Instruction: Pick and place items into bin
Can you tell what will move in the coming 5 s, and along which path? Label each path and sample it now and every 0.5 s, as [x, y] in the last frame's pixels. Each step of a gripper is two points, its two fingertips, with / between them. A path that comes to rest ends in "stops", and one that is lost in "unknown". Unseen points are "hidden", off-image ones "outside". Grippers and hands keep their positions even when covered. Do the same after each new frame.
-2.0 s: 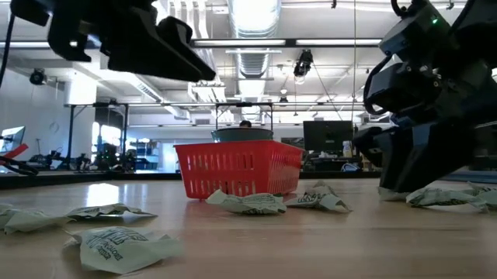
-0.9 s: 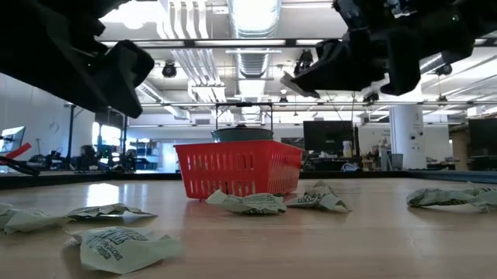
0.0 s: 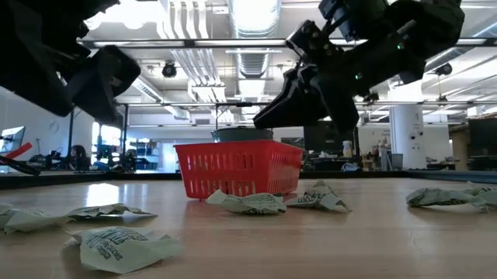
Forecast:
crumpled white paper packet: [2, 209] [2, 209] [2, 209] [2, 209] hidden hidden [180, 61] hidden hidden hidden hidden
robot's left gripper: [111, 120]/[74, 112] [11, 155]/outside outside outside outside outside [170, 57]/[169, 58] [228, 80]/[228, 81] [234, 109]/[234, 110] [237, 108]/[233, 114] [235, 105]/[229, 111]
robot's right gripper: [256, 125]/[255, 122] [289, 119]/[283, 116] [301, 125]/[295, 122] [305, 130]/[299, 127] [306, 131]/[300, 128] [306, 131]/[300, 129] [311, 137]/[305, 134] [335, 158]/[329, 156] [341, 151]/[336, 149] [359, 160]/[353, 159] [404, 159]/[394, 161]

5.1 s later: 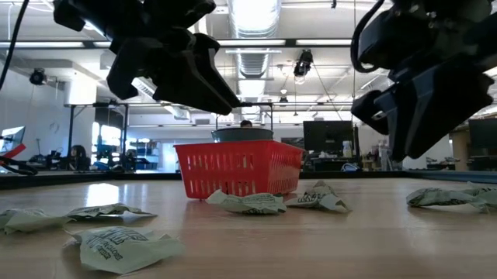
crumpled white paper packet: [443, 198] [443, 198] [444, 201] [441, 200] [401, 163] [337, 102] [273, 80] hidden hidden hidden hidden
robot's left gripper: [235, 104]/[229, 111] [229, 108]/[221, 115] [228, 108]/[221, 114] [228, 108]/[221, 114] [225, 103]/[218, 109] [172, 77]/[161, 75] [137, 63]/[119, 57] [138, 65]/[119, 59] [136, 73]/[118, 68] [119, 101]/[96, 92] [119, 149]/[86, 145]
robot's right gripper: [409, 155]/[398, 157] [424, 164]/[406, 167] [439, 194]/[408, 196] [425, 194]/[419, 195] [411, 184]/[411, 184] [328, 94]/[328, 94] [270, 74]/[270, 74] [265, 112]/[264, 112] [268, 101]/[264, 99] [305, 88]/[296, 88] [328, 72]/[319, 73]

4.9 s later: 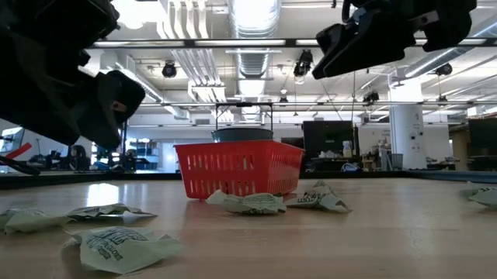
crumpled white paper packet: [109, 212] [109, 212] [109, 212] [111, 199] [151, 150] [207, 109] hidden hidden hidden hidden hidden
robot's left gripper: [115, 144]/[82, 139] [122, 191]/[90, 192] [117, 206]/[83, 208] [102, 211]/[97, 212] [146, 132]/[145, 132] [207, 117]/[207, 117] [211, 121]/[209, 124] [213, 111]/[207, 117] [211, 106]/[204, 111] stops
robot's right gripper: [326, 74]/[317, 76] [330, 73]/[322, 75] [331, 75]/[323, 77] [331, 75]/[324, 77] [332, 77]/[325, 78] [332, 78]/[325, 79] [340, 93]/[334, 94] [353, 145]/[342, 144] [340, 166]/[329, 163] [331, 179]/[320, 175] [326, 194]/[317, 190]

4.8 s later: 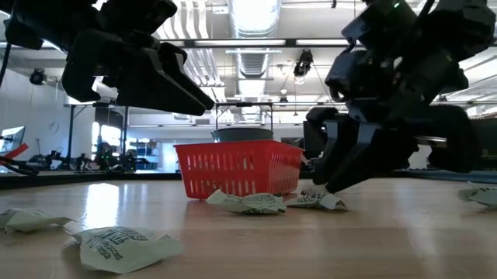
crumpled white paper packet: [319, 191] [318, 188] [335, 163] [283, 89] hidden hidden hidden hidden hidden hidden hidden
crumpled white paper packet: [33, 221] [33, 221] [33, 221] [33, 221] [33, 221] [33, 221] [33, 221] [34, 221] [35, 220] [35, 219] [90, 178]
robot's left gripper: [211, 106]/[204, 111] [210, 106]/[203, 111] [210, 106]/[202, 111] [209, 97]/[202, 101] [207, 95]/[199, 99] [194, 105]/[181, 108] [127, 103]/[81, 93] [94, 147]/[35, 143] [86, 200]/[19, 206] [66, 220]/[19, 226] [76, 194]/[74, 195]
robot's right gripper: [327, 187]/[317, 183] [329, 195]/[324, 193] [340, 167]/[337, 166] [287, 99]/[285, 98] [268, 126]/[267, 125] [274, 128]/[269, 124] [289, 119]/[282, 116] [301, 122]/[292, 118] [307, 125]/[297, 122] [308, 128]/[299, 124] [309, 129]/[301, 126]

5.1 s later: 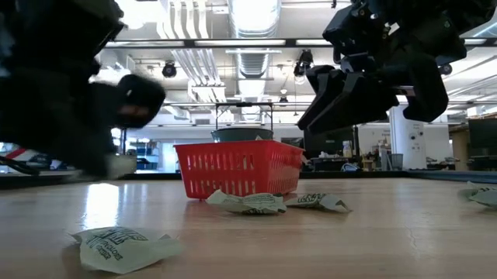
crumpled white paper packet: [105, 168] [207, 90] hidden hidden hidden hidden hidden hidden hidden hidden hidden
crumpled white paper packet: [483, 197] [483, 197] [483, 197] [483, 197] [483, 197] [482, 198] [482, 197] [483, 197] [485, 197] [481, 193] [424, 151]
robot's left gripper: [113, 174]/[110, 175] [215, 93]/[214, 94] [234, 111]/[234, 112] [237, 111]/[234, 118] [235, 112]/[231, 120] stops
robot's right gripper: [309, 130]/[301, 127] [312, 134]/[304, 131] [323, 147]/[316, 145] [356, 166]/[346, 166] [445, 162]/[428, 168] [488, 188]/[472, 190] [473, 187]/[456, 188] [487, 197]/[457, 197] outside/[469, 202] [486, 203]/[483, 203] [411, 158]/[411, 158]

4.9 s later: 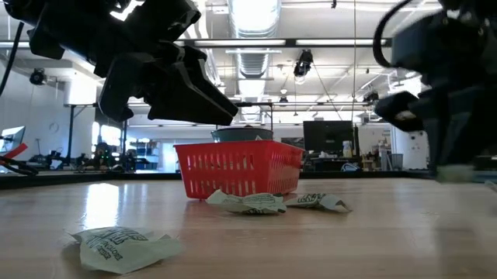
crumpled white paper packet: [455, 174] [299, 63] [266, 114] hidden hidden hidden hidden hidden hidden hidden hidden
robot's left gripper: [234, 113]/[229, 121] [231, 112]/[225, 120] [223, 116]/[215, 125] [223, 116]/[215, 125] [220, 116]/[210, 126] [157, 93]/[129, 88] [65, 105]/outside outside outside outside [11, 188]/[7, 188]
robot's right gripper: [438, 176]/[438, 176] [295, 65]/[295, 65] [266, 114]/[266, 114] [265, 122]/[265, 122] [267, 118]/[264, 115] [301, 95]/[292, 94] [328, 111]/[317, 111] [333, 109]/[322, 110] [334, 110]/[323, 111] stops

